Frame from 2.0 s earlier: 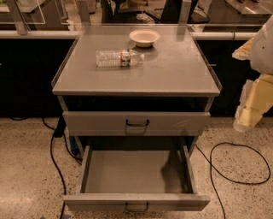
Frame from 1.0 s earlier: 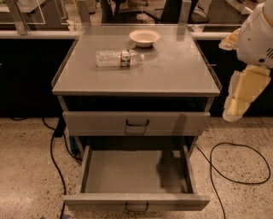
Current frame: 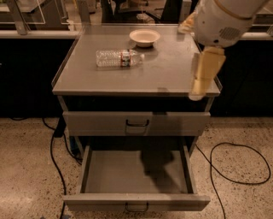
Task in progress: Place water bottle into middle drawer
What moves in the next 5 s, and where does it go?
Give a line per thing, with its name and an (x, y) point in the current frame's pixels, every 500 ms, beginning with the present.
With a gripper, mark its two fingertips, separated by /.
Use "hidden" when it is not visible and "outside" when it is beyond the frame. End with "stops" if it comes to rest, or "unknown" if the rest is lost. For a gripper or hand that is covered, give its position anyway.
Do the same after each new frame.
robot gripper: (195, 98)/(192, 84) (180, 87)/(176, 74) (173, 81)/(169, 68) (160, 71)/(157, 60) (146, 60)/(142, 51) (131, 58)/(129, 49) (125, 56)/(124, 47) (122, 59)/(122, 49) (119, 62)/(119, 52) (114, 67)/(114, 55) (114, 67)/(115, 55)

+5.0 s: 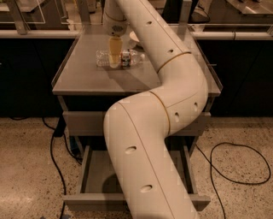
robot gripper: (114, 67)/(115, 55) (115, 69)/(116, 56) (116, 71)/(118, 57) (112, 73)/(115, 58) (110, 73)/(112, 59) (112, 74)/(114, 59) (115, 75)/(118, 59) (115, 74)/(118, 59) (115, 70)/(118, 61) (115, 68)/(118, 61) (116, 67)/(118, 61)

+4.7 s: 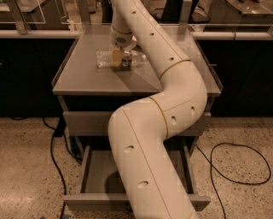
clear plastic water bottle: (121, 59) (121, 59) (124, 56) (128, 51) (138, 35) (149, 16) (158, 3) (157, 15) (159, 20) (159, 31) (153, 46)
robot gripper: (116, 67)/(118, 61) (116, 66)/(118, 61) (119, 64)/(121, 59) (123, 59)/(125, 53) (132, 43)/(134, 36) (140, 24)/(143, 16) (144, 7)/(148, 0) (143, 21)/(148, 9) (145, 28)/(150, 15) (145, 41)/(151, 25) (139, 56)/(146, 41)

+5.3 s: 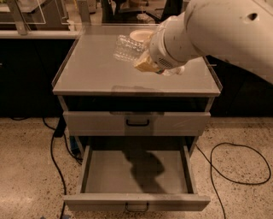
clear plastic water bottle: (148, 57) (153, 60) (160, 71) (161, 82) (161, 88) (163, 91) (166, 99) (165, 101) (163, 114) (160, 126) (159, 132)
robot gripper: (136, 66)/(142, 51) (140, 70)/(147, 52) (147, 80)/(157, 60) (148, 89)/(158, 71) (148, 95)/(157, 77) (149, 97)/(159, 80) (153, 103)/(162, 88) (153, 106)/(162, 91) (151, 118)/(160, 104) (149, 130)/(158, 116) (147, 137)/(156, 123)

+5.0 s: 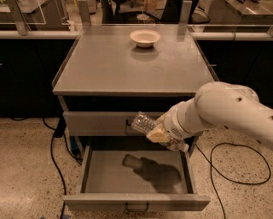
clear plastic water bottle: (159, 132) (156, 139) (152, 149) (152, 151) (157, 155) (163, 158) (165, 158) (159, 162) (153, 166) (153, 171) (152, 175)
robot gripper: (147, 137)/(156, 123) (145, 144)/(153, 131) (141, 153)/(149, 142) (141, 155)/(149, 143) (147, 158)/(155, 147) (153, 160)/(162, 149) (155, 160)/(164, 150) (150, 164)/(158, 154) (144, 169)/(151, 159) (144, 173)/(151, 164) (144, 177)/(151, 168)

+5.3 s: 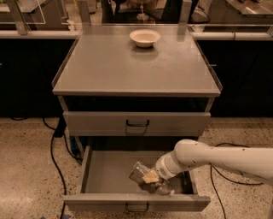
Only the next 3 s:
clear plastic water bottle: (152, 178) (153, 176) (153, 175) (152, 173) (152, 172) (152, 172) (147, 172)
robot gripper: (144, 180)/(151, 171) (144, 177)/(151, 169) (144, 176)/(151, 168) (144, 174)/(151, 166) (144, 173)/(151, 166) (143, 173)/(152, 165) (138, 180)/(151, 163)

